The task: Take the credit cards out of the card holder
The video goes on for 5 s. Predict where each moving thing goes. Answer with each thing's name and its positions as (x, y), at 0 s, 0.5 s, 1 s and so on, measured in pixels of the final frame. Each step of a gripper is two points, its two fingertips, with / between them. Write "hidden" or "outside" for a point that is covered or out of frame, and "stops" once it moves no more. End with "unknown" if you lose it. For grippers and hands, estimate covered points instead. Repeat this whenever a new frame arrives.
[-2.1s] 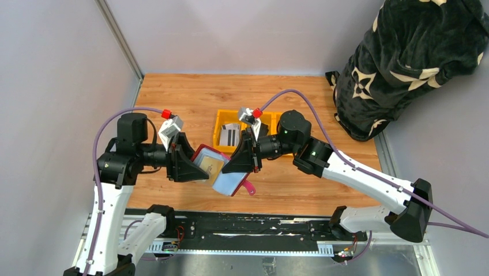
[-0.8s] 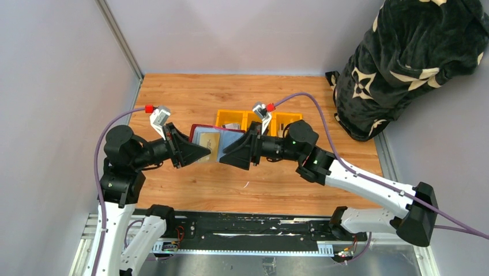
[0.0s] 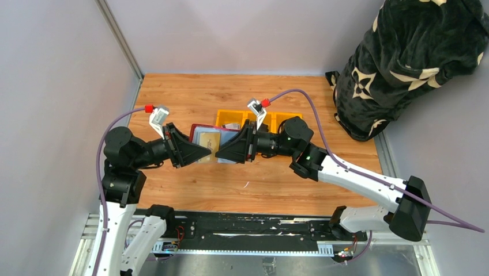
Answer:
red card holder: (219, 144) (216, 143) (218, 145) (217, 147) (216, 150) (214, 150) (216, 151) (215, 152) (218, 155) stops
gold credit card: (209, 147) (207, 146) (210, 148) (211, 150) (212, 153) (212, 155) (212, 155) (211, 156) (216, 157) stops
robot's left gripper: (210, 148)/(211, 150) (209, 147)/(210, 149) (211, 150)/(211, 153) (211, 152)/(211, 155) stops
robot's right gripper: (215, 153)/(216, 150) (214, 148)/(214, 148) (218, 150)/(218, 150) (222, 152)/(222, 152) (226, 153)/(226, 152) (228, 158)/(228, 151) (223, 156)/(224, 149) (218, 153)/(218, 153) (222, 155)/(222, 155) (228, 157)/(228, 157) (229, 159)/(227, 154)

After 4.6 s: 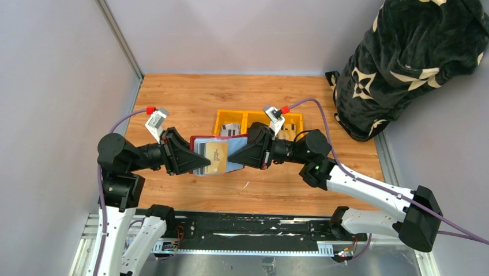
gold credit card: (215, 158) (216, 156) (215, 156) (218, 157) (220, 158) (223, 159) (229, 159) (251, 148) (277, 133) (285, 134) (286, 136)
robot's right gripper: (229, 157)/(229, 157) (228, 159)/(227, 153) (222, 155)/(222, 155) (227, 158)/(227, 158) (231, 159)/(231, 159) (230, 159)/(229, 156) (234, 159)/(234, 159) (253, 151)/(253, 151) (284, 127)/(284, 127) (292, 129)/(292, 129) (288, 134)/(288, 134)

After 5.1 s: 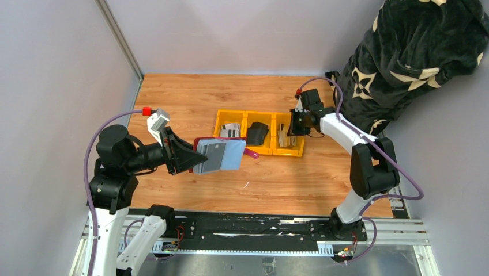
red card holder: (219, 155) (219, 155) (219, 155) (219, 156) (219, 162) (221, 165) (221, 166) (222, 166) (222, 163) stops
robot's right gripper: (288, 134)/(288, 134) (290, 133)/(292, 133) (279, 117)/(294, 117) (231, 143)/(239, 130) (226, 162)/(233, 139) (228, 161)/(228, 160) stops

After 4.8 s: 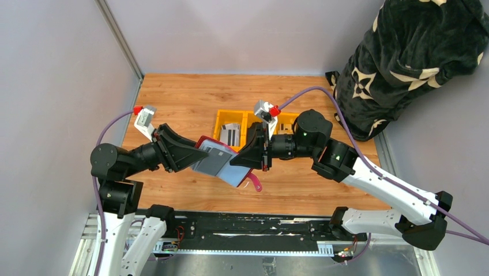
robot's left gripper: (208, 147)/(208, 151) (207, 146)/(207, 150) (207, 145)/(207, 148) (207, 146)/(207, 147) (206, 146)/(206, 148) (201, 145)/(204, 150) (208, 157)/(208, 163) (206, 163)/(206, 165) (204, 157)/(205, 159) stops
robot's right gripper: (230, 161)/(230, 161) (230, 161)/(230, 161) (230, 162)/(230, 162) (229, 162)/(229, 162) (229, 162)/(229, 161) (227, 163)/(227, 163) (227, 164)/(227, 164) (227, 164)/(227, 162) (248, 144)/(255, 126) (233, 157)/(236, 138) (226, 159)/(226, 159)

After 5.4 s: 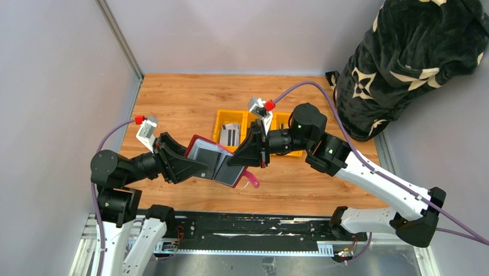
red card holder: (216, 161) (216, 163) (213, 155) (211, 147) (210, 148) (208, 147) (209, 153) stops
robot's left gripper: (207, 157)/(208, 164) (208, 164)/(208, 166) (205, 150)/(206, 151) (204, 148)/(205, 150) (204, 150)/(205, 151) (203, 148)/(204, 151) (206, 154)/(206, 156) stops
robot's right gripper: (227, 162)/(227, 162) (228, 166)/(228, 156) (241, 150)/(242, 134) (212, 161)/(214, 151) (209, 156)/(212, 150) (209, 151)/(209, 151) (212, 159)/(212, 159) (216, 163)/(216, 163) (212, 161)/(212, 160) (215, 161)/(215, 161) (216, 162)/(216, 162)

